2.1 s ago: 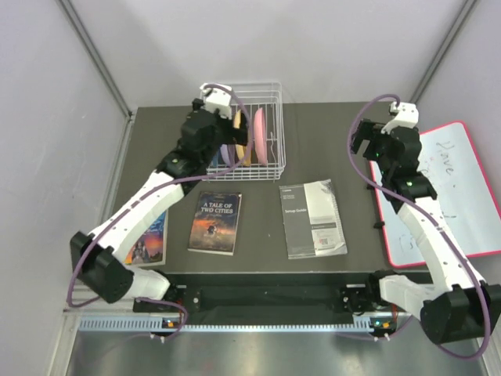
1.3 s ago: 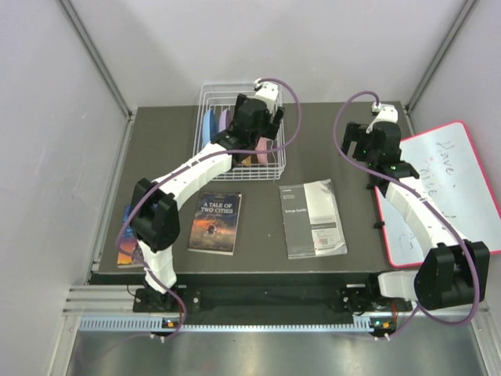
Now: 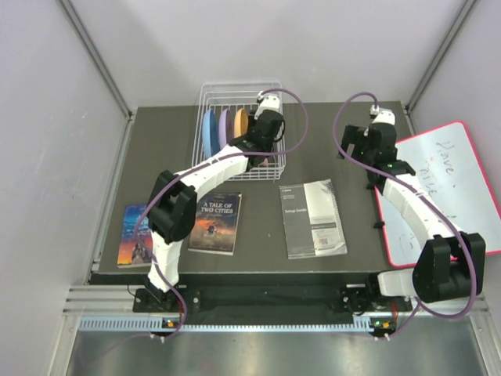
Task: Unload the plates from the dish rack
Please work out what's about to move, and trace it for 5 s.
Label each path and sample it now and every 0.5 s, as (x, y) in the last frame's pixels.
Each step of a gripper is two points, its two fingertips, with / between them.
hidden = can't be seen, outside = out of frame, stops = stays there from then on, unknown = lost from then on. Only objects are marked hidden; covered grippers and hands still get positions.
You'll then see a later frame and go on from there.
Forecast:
pink plate: (261, 136) hidden (260, 124) (269, 115) (288, 137) (294, 140) (292, 140) (309, 134) (334, 121) (330, 134) (327, 141)
robot's left gripper: (253, 130)/(261, 131) (256, 130)/(260, 130) (252, 114)/(255, 115) (256, 98)/(260, 99) (271, 124)/(274, 124) (271, 126)/(273, 126) (268, 126)/(271, 126) (259, 122)/(280, 122) (235, 117)/(260, 118) (223, 125)/(248, 125) (224, 124)/(248, 124)
robot's right gripper: (342, 147)/(369, 152) (340, 150)/(367, 155) (340, 150)/(367, 155) (330, 143)/(356, 147) (311, 128)/(329, 132) (319, 136)/(322, 137) (322, 137)/(322, 137) (339, 135)/(339, 135) (364, 128)/(364, 128) (356, 135)/(356, 135) (347, 138)/(357, 143)

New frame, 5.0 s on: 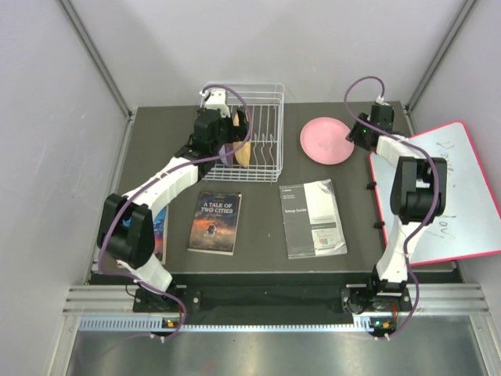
orange plate: (242, 139) (242, 139) (243, 138) (245, 138) (248, 130) (247, 113) (285, 113) (288, 121) (291, 132) (292, 136) (315, 127)
purple plate: (226, 138) (226, 138) hidden (228, 137) (235, 139) (238, 139) hidden hidden hidden hidden hidden
blue plate: hidden (209, 136) (210, 136) (212, 136) (220, 136) stops
white wire dish rack: (240, 132) (240, 132) (240, 133) (243, 133) (252, 136) stops
robot's left gripper: (223, 124)/(248, 124) (231, 121)/(257, 124) (234, 129)/(254, 131) (235, 131)/(236, 131) (240, 128)/(240, 128) (233, 107)/(234, 107) (259, 108)/(260, 108) (259, 113)/(259, 113) (264, 124)/(264, 124) (264, 128)/(265, 128) (249, 124)/(276, 126)
robot's right gripper: (347, 138)/(357, 142) (349, 145)/(360, 150) (347, 141)/(369, 149) (349, 139)/(371, 148) (345, 140)/(368, 148) (329, 143)/(351, 149) (311, 141)/(330, 146) (310, 142)/(329, 147) (312, 132)/(330, 136) (317, 140)/(317, 140) (333, 137)/(333, 137)

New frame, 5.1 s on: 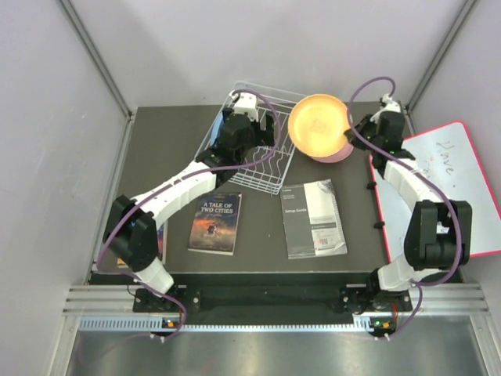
orange plate: (319, 125) (342, 114) (336, 126) (328, 135) (326, 140) stops
purple plate: hidden (239, 139) (239, 139) (239, 139) (239, 139) (239, 139) (239, 139) (238, 140) (233, 141) (228, 142) (225, 143)
blue plate: (222, 136) (222, 136) hidden hidden hidden (222, 136) (222, 136) (222, 136) (217, 138) (212, 140) (209, 141)
white wire dish rack: (254, 136) (254, 136) (254, 136) (254, 136) (254, 136) (254, 136) (254, 136) (253, 137) (248, 137) (242, 137) (240, 137)
robot's left gripper: (245, 124)/(273, 126) (230, 126)/(258, 129) (220, 123)/(249, 124) (217, 122)/(245, 123) (214, 124)/(242, 124) (212, 125)/(240, 125) (206, 126)/(234, 124) (197, 130)/(225, 127) (191, 129)/(219, 126) (193, 129)/(220, 126) (195, 132)/(222, 128)
robot's right gripper: (348, 132)/(348, 132) (368, 125)/(368, 125) (360, 128)/(360, 128) (349, 134)/(354, 136) (346, 131)/(360, 136) (304, 122)/(319, 123) (309, 129)/(324, 130) (303, 126)/(319, 127) (294, 130)/(310, 130) (286, 132)/(305, 130) (290, 136)/(309, 134)

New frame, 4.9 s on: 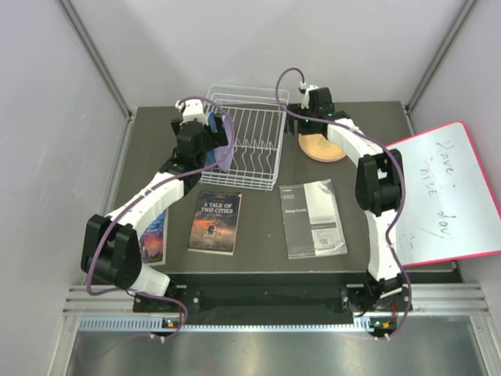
purple plate: (225, 143) (225, 143) (225, 142) (227, 141) (228, 141) (227, 136) (227, 136) (229, 135) (234, 132) (236, 126) (252, 111)
robot's left gripper: (195, 131)/(221, 128) (200, 132)/(226, 130) (214, 134)/(237, 136) (219, 136)/(224, 137) (217, 135)/(218, 135) (215, 128)/(215, 128) (213, 125)/(214, 125) (218, 127)/(219, 127) (226, 125)/(227, 125) (223, 119)/(223, 119) (227, 103)/(228, 103)
robot's right gripper: (285, 132)/(304, 130) (306, 123)/(329, 122) (310, 136)/(333, 136) (316, 132)/(339, 133) (322, 137)/(346, 138) (326, 136)/(351, 138) (326, 139)/(350, 141) (325, 142)/(350, 145) (325, 142)/(350, 145) (326, 142)/(350, 145) (314, 141)/(341, 143)

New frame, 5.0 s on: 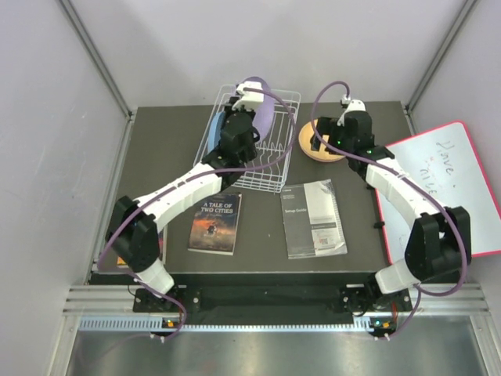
purple plate: (253, 110) (268, 131) (274, 135) (286, 135) (340, 122) (337, 120) (327, 127) (326, 133) stops
robot's left gripper: (230, 104)/(231, 104) (240, 123)/(241, 123) (246, 129)/(246, 129) (237, 131)/(254, 132) (210, 126)/(237, 124) (203, 127)/(230, 126) (200, 127)/(227, 125) (199, 129)/(226, 127) (201, 129)/(227, 129) (206, 131)/(219, 132) (210, 129)/(212, 130)
robot's right gripper: (313, 140)/(339, 142) (297, 131)/(318, 134) (297, 136)/(306, 137) (306, 138)/(306, 138) (367, 129)/(367, 129) (362, 127)/(362, 127) (349, 131)/(350, 132) (344, 131)/(357, 136) (345, 126)/(363, 131) (346, 135)/(364, 140) (345, 139)/(363, 144)

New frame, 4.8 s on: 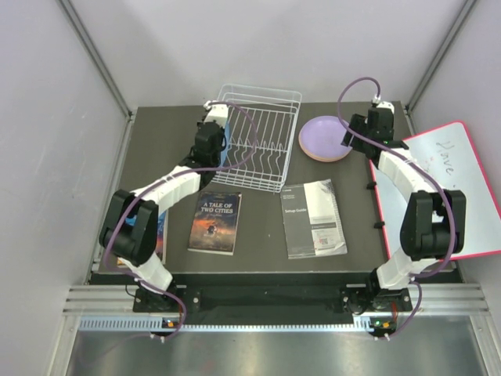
blue plate: (220, 141) (218, 138) (216, 129) (237, 124) (264, 131) (279, 138) (292, 136) (327, 120) (329, 130) (327, 134) (328, 135)
robot's left gripper: (209, 129)/(212, 130) (212, 129)/(215, 130) (207, 120)/(209, 121) (213, 113)/(214, 113) (241, 114)/(243, 114) (250, 127)/(251, 127) (240, 125)/(265, 128) (225, 132)/(251, 136) (215, 133)/(242, 135) (214, 136)/(241, 139) (205, 139)/(233, 141)
robot's right gripper: (345, 139)/(363, 144) (344, 142)/(362, 147) (344, 144)/(361, 150) (342, 143)/(361, 149) (308, 131)/(325, 135) (302, 138)/(306, 139) (317, 137)/(317, 137) (360, 118)/(360, 118) (354, 131)/(356, 131) (345, 129)/(361, 133) (332, 164)/(353, 165)

